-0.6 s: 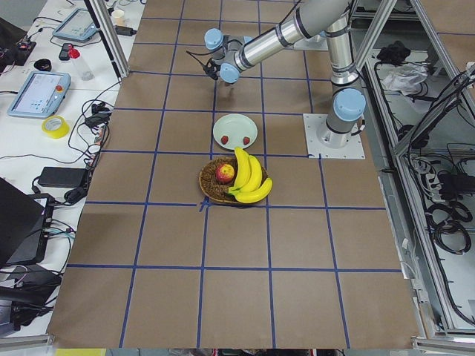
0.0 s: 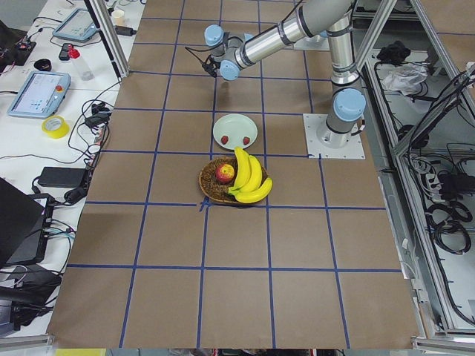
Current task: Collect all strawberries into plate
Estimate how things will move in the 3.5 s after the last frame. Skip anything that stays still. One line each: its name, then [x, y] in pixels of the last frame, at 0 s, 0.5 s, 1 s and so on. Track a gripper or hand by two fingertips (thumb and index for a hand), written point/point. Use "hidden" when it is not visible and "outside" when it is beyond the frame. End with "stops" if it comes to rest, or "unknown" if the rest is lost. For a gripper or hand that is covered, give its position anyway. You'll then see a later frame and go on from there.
red strawberry: hidden hidden [218, 103] [221, 108] [227, 119] [231, 127] stops
human hand: outside outside [27, 3]/[25, 8] [29, 3]/[28, 8] [33, 3]/[33, 9] [36, 3]/[36, 9] outside outside
robot's left gripper: [228, 79]/[224, 75] [215, 81]/[212, 77] [218, 104]/[217, 100] [229, 124]/[227, 120] [223, 123]/[219, 110] [209, 95]/[206, 80] [219, 61]/[218, 46] [225, 58]/[225, 42]

